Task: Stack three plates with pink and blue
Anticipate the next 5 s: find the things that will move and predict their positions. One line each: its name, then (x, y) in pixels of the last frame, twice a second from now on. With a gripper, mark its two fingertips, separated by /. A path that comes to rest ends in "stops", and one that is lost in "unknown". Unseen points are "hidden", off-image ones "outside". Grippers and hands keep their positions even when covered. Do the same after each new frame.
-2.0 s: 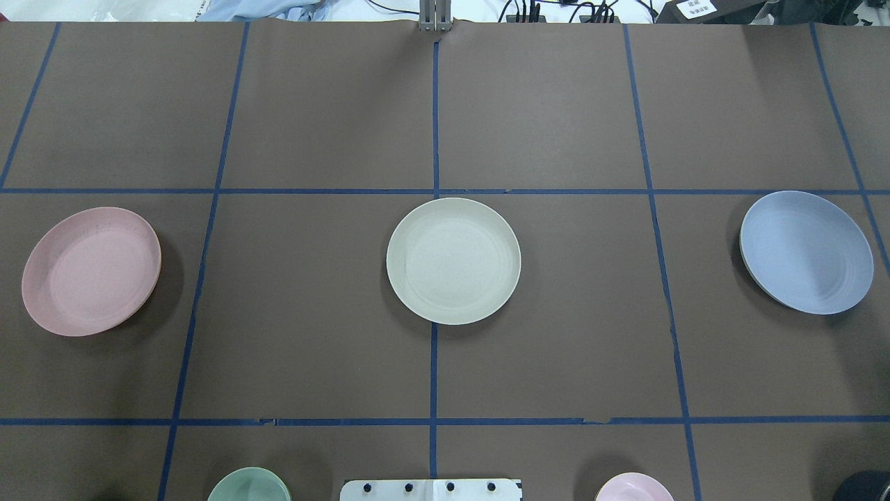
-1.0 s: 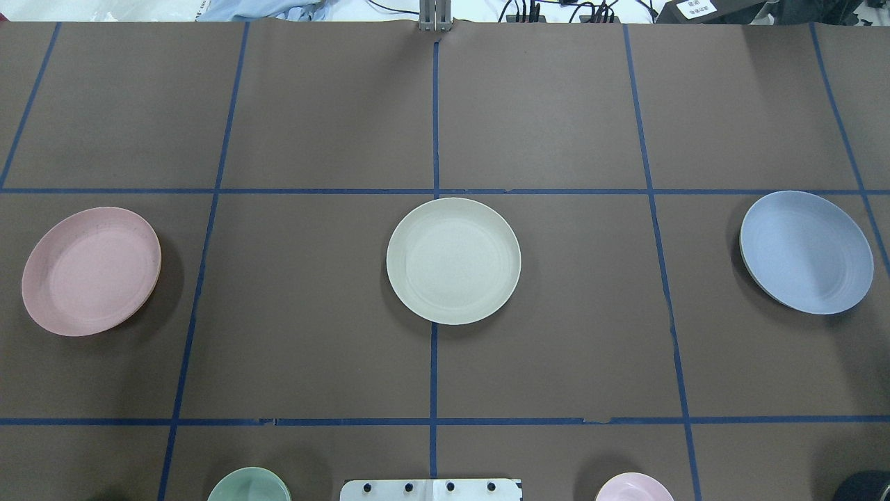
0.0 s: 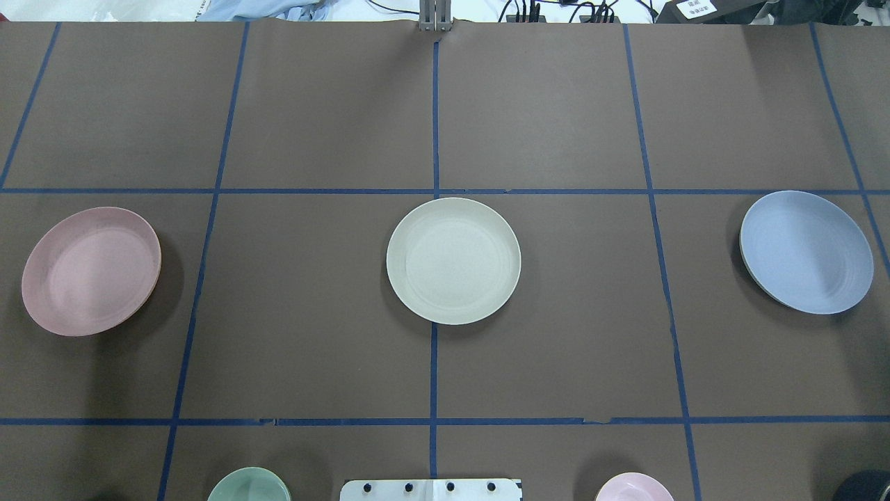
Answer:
pink plate: (92, 271) (92, 271) (92, 271) (92, 272) (93, 274) (113, 241) (144, 205) (209, 170) (332, 184) (373, 190) (399, 196)
robot's left gripper: outside outside/(11, 264) (5, 274)/(39, 273) (23, 271)/(40, 271) (33, 271)/(34, 271) (32, 262)/(33, 262) (76, 202)/(77, 201) (171, 187)/(172, 186) (263, 208)/(265, 207) (301, 212)/(302, 211) (329, 221)/(330, 220)
robot's right gripper: outside outside outside outside outside outside outside (860, 220)/outside (851, 239)/outside (848, 252)/outside (855, 255)/(871, 255)

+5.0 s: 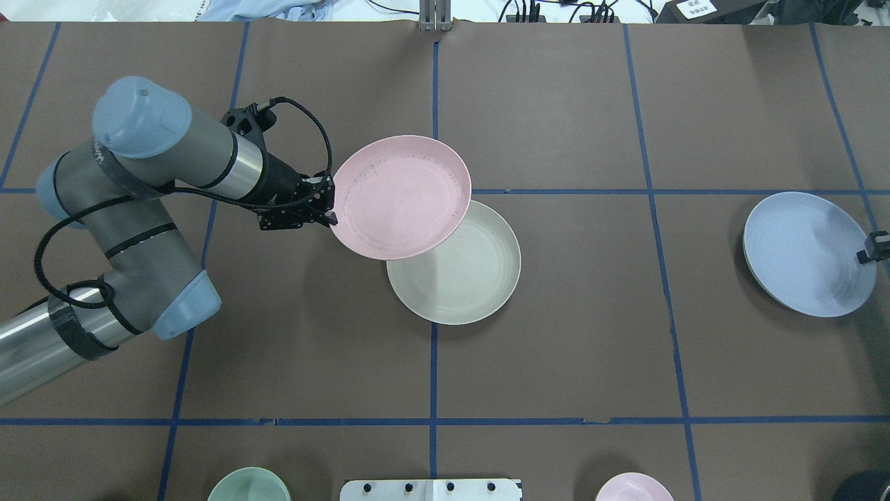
pink plate: (400, 196) (423, 210) (449, 226) (453, 240) (453, 255) (453, 260) (453, 260) (453, 260) (453, 260) (453, 260) hidden
blue plate: (809, 255) (795, 256) (792, 231) (788, 218) (785, 212) (766, 187) (667, 174) (573, 180) (514, 210) (460, 239) (456, 251)
robot's left gripper: (331, 220)/(332, 219) (357, 233)/(358, 233) (384, 249)/(386, 248) (386, 260)/(388, 260) (383, 277)/(398, 270) (347, 275)/(392, 255) (294, 234)/(343, 220) (224, 193)/(275, 182) (171, 162)/(224, 151) (161, 153)/(214, 146) (157, 154)/(210, 148)
robot's right gripper: (856, 255)/(868, 255) (849, 249)/(852, 249) (851, 221)/(854, 221) (847, 211)/(849, 211) (846, 208)/(848, 209) (828, 186)/(830, 187) (735, 170)/(737, 170) (611, 187)/(614, 188) (545, 227)/(548, 228) (523, 246)/(526, 247) (516, 257)/(519, 258)

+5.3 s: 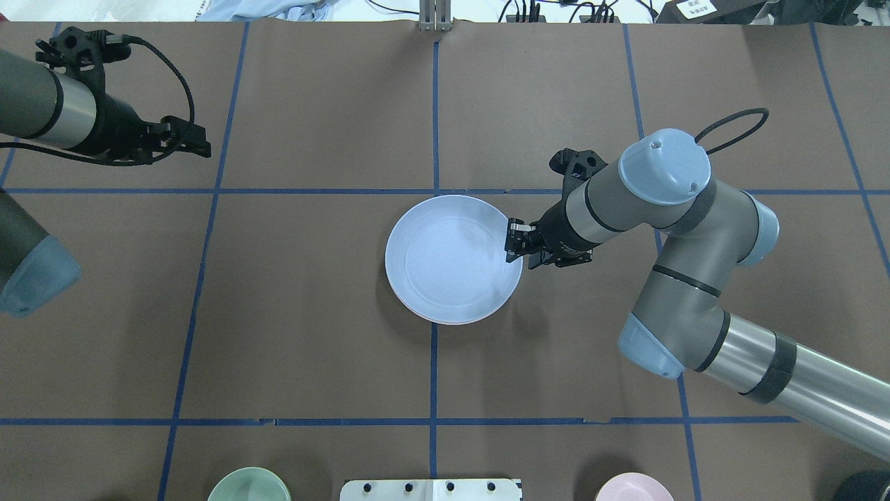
robot's left gripper: (153, 157)/(207, 151) (114, 152)/(169, 154) outside/(25, 135) outside outside outside outside outside outside outside outside
robot's right gripper: (510, 255)/(527, 260) (548, 210)/(596, 226) (684, 187)/(741, 187) (854, 171)/outside outside outside outside outside outside outside outside

